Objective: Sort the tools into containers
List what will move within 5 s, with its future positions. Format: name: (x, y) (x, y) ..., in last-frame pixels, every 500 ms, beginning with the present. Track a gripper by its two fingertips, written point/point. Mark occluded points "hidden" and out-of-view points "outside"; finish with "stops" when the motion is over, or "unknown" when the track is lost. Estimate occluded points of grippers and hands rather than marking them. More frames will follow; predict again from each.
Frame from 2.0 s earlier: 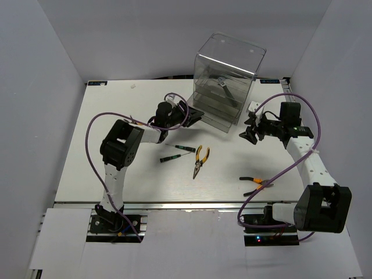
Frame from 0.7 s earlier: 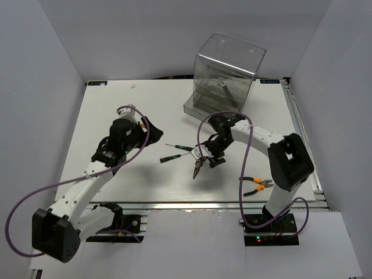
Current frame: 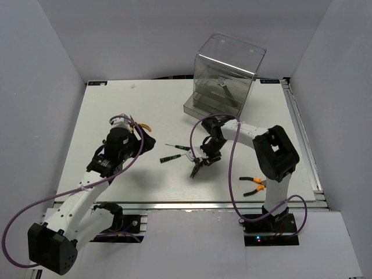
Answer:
yellow and black needle-nose pliers: (201, 161) (205, 166) (196, 138) (205, 107) (208, 114) stops
yellow-handled pliers: (137, 128) (137, 128) (137, 128) (137, 128) (137, 128) (137, 128) (137, 128) (136, 127) (145, 120) (176, 112) (207, 109)
robot's left gripper: (141, 146)/(154, 140) (140, 146)/(154, 140) (139, 145)/(153, 139) (139, 145)/(153, 139) (139, 145)/(153, 139) (138, 141)/(152, 135) (125, 131)/(135, 127) (130, 132)/(134, 130) (136, 132)/(138, 132) (181, 112)/(182, 112) (208, 106)/(209, 106)
robot's right gripper: (207, 166)/(203, 161) (208, 166)/(207, 164) (201, 143)/(201, 141) (209, 111)/(210, 110) (209, 111)/(217, 105) (208, 119)/(211, 108) (210, 140)/(211, 128) (215, 137)/(216, 125) (220, 134)/(221, 122) (229, 123)/(233, 111) (233, 125)/(238, 113)

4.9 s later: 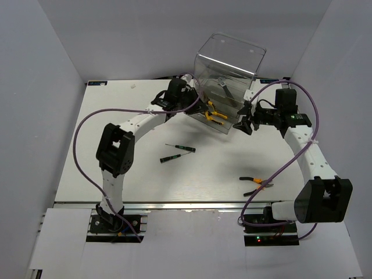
yellow-handled pliers: (204, 108) (215, 112) (218, 110) (218, 110) (218, 110) (218, 110) (218, 110) (218, 110) (218, 110) (218, 110) hidden
orange and black pliers: (256, 185) (256, 185) (256, 185) (256, 185) (256, 185) (254, 181) (233, 150) (216, 121) (214, 115) stops
robot's left gripper: (206, 109)/(207, 108) (210, 111)/(214, 108) (206, 107)/(214, 103) (150, 120)/(163, 113) (140, 133)/(153, 125) (141, 135)/(154, 127) (147, 135)/(159, 128) stops
robot's right gripper: (233, 125)/(237, 113) (235, 126)/(239, 113) (236, 145)/(237, 130) (245, 182)/(245, 169) (249, 185)/(252, 174) (249, 179)/(249, 179) (230, 135)/(230, 134) (213, 105)/(213, 105) (211, 104)/(219, 99) (201, 116)/(201, 115) (195, 128)/(195, 128)

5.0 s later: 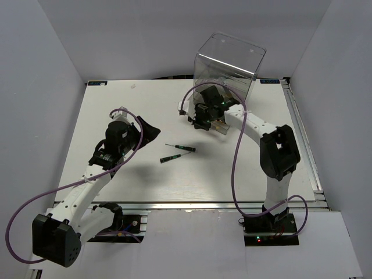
orange and black pliers: (214, 115) (217, 110) (220, 105) hidden hidden hidden (223, 100) stops
clear plastic drawer: (212, 111) (214, 106) (217, 102) (219, 98) stops
clear plastic drawer: (219, 106) (219, 106) (219, 106) (219, 106) (219, 106) (219, 106) (219, 106) (219, 106) (216, 110) (212, 117) (210, 120)
robot's left gripper: (147, 138)/(159, 130) (147, 138)/(159, 131) (147, 139)/(159, 131) (149, 139)/(161, 131) (160, 136)/(170, 130) (187, 122)/(195, 116) (206, 118)/(209, 114) (212, 109)/(213, 106) (212, 108)/(212, 108) (200, 127)/(201, 125) (192, 128)/(199, 118)
robot's right gripper: (195, 128)/(195, 128) (197, 128)/(202, 118) (203, 124)/(210, 110) (211, 119)/(219, 104) (212, 121)/(218, 107) (217, 111)/(219, 103) (234, 118)/(236, 113) (233, 120)/(236, 115) (236, 119)/(239, 114) (236, 125)/(238, 120) (223, 138)/(225, 129)

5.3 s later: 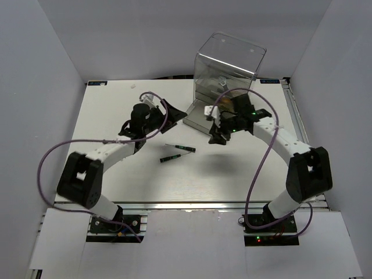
green and black screwdriver: (181, 148) (181, 148) (181, 146) (186, 135) (201, 110) (202, 125) (199, 127) stops
green and black screwdriver: (174, 157) (174, 157) (174, 157) (174, 157) (174, 157) (174, 157) (177, 155) (191, 146) (206, 115) (217, 114) (218, 114)
robot's left gripper: (177, 123)/(186, 114) (132, 138)/(147, 131) (130, 155)/(145, 147) (146, 159)/(160, 155) (162, 156)/(176, 159) (168, 153)/(179, 160) (174, 157)/(176, 158) (192, 144)/(194, 145) (207, 113)/(208, 112) (205, 110)/(210, 105) (133, 125)/(141, 119)
robot's right gripper: (208, 143)/(208, 134) (182, 149)/(184, 140) (183, 147)/(184, 145) (187, 139)/(187, 137) (205, 113)/(206, 110) (209, 124)/(211, 117) (216, 129)/(218, 122) (226, 126)/(229, 120) (231, 130)/(234, 123) (232, 130)/(235, 124) (226, 140)/(228, 132)

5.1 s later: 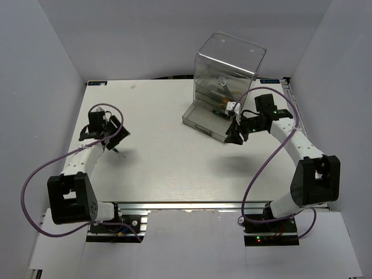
green and black screwdriver: (219, 114) (212, 120) (205, 124) (205, 124) (205, 124) (205, 124) hidden hidden hidden hidden hidden
green and black screwdriver: (114, 148) (114, 148) (122, 144) (161, 121) (203, 110) (213, 112) hidden hidden hidden hidden hidden
clear plastic drawer: (210, 120) (210, 120) (210, 120) (210, 120) (210, 120) (210, 120) (212, 116) (216, 111) (219, 106) stops
robot's left gripper: (119, 141)/(130, 133) (109, 152)/(119, 145) (113, 147)/(115, 146) (170, 120)/(171, 119) (202, 112)/(206, 107) (198, 107)/(198, 107) (146, 126)/(146, 126) (142, 141)/(142, 141) (140, 143)/(145, 140) (141, 136)/(153, 129) (145, 130)/(157, 126)
robot's right gripper: (224, 141)/(226, 134) (223, 142)/(224, 135) (224, 142)/(225, 135) (224, 137)/(226, 130) (226, 135)/(228, 128) (219, 136)/(219, 136) (198, 143)/(198, 143) (202, 133)/(212, 121) (213, 126)/(223, 114) (211, 122)/(220, 108) (227, 113)/(242, 100)

